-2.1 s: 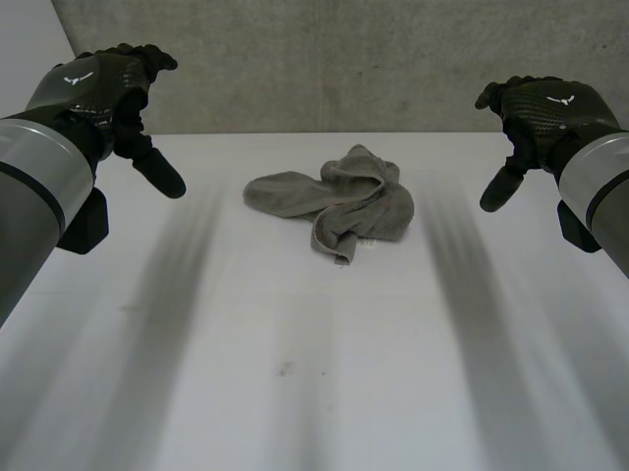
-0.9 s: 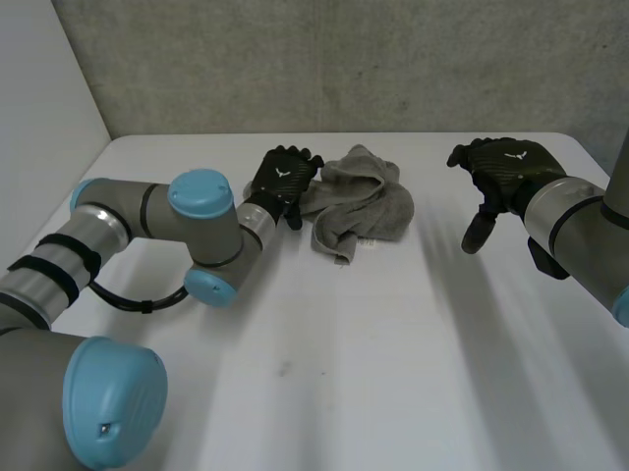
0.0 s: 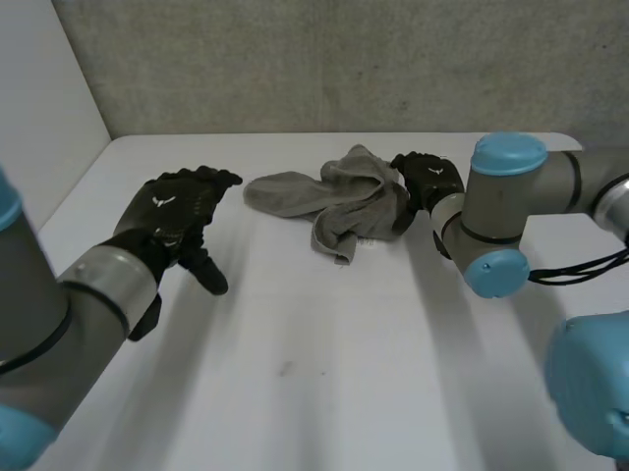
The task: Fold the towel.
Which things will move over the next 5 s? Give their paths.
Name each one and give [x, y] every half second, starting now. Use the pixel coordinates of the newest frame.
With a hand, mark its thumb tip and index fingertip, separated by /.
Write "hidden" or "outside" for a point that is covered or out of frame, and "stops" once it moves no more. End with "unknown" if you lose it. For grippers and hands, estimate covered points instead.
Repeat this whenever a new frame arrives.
grey towel: [340, 200] [339, 210] [380, 283] [384, 285] [384, 285] [386, 286] [373, 289] [349, 293] [336, 294] stops
left hand: [222, 289]/[240, 181] [214, 296]/[226, 182] [258, 268]/[272, 163] [361, 269]/[375, 203] [347, 281]/[353, 248] [336, 279]/[343, 252] [289, 273]/[297, 247] [211, 261]/[221, 236] [163, 256]/[173, 232] [158, 259]/[167, 236] [152, 263]/[160, 241]
right hand: [397, 231]/[393, 166] [399, 220]/[381, 191] [456, 338]/[405, 276] [507, 335]/[476, 246] [487, 358]/[459, 269] [443, 347]/[425, 289] [444, 315]/[424, 266] [474, 283]/[442, 216] [484, 279]/[447, 204] [463, 317]/[433, 252] [442, 355]/[419, 300]

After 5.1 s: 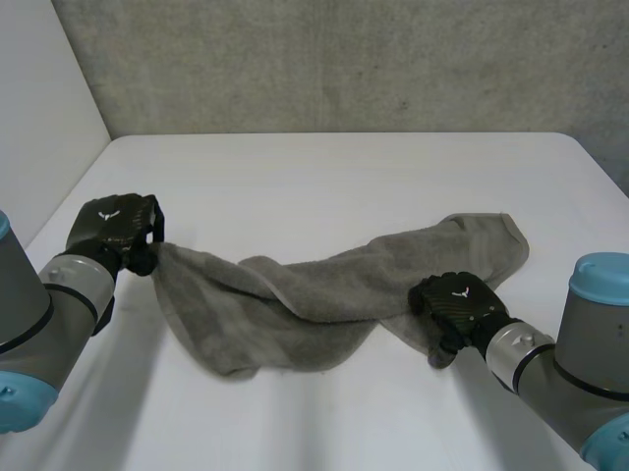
grey towel: [340, 293] [334, 293] [324, 293] [365, 260] [367, 244] [342, 239] [326, 237] [328, 245] [329, 247] [330, 257] [332, 270]
left hand: [151, 264]/[159, 242] [151, 261]/[158, 240] [149, 257]/[157, 235] [76, 172]/[87, 151] [76, 183]/[89, 156] [124, 260]/[139, 220] [145, 275]/[164, 205] [158, 274]/[173, 221] [174, 287]/[188, 248] [174, 297]/[187, 264] [171, 306]/[183, 278]
right hand: [437, 362]/[416, 309] [443, 328]/[423, 287] [452, 286]/[430, 248] [561, 146]/[543, 114] [579, 149]/[560, 120] [536, 246]/[513, 219] [521, 305]/[495, 276] [548, 299]/[525, 268] [549, 302]/[526, 271] [555, 295]/[531, 263] [564, 286]/[538, 251]

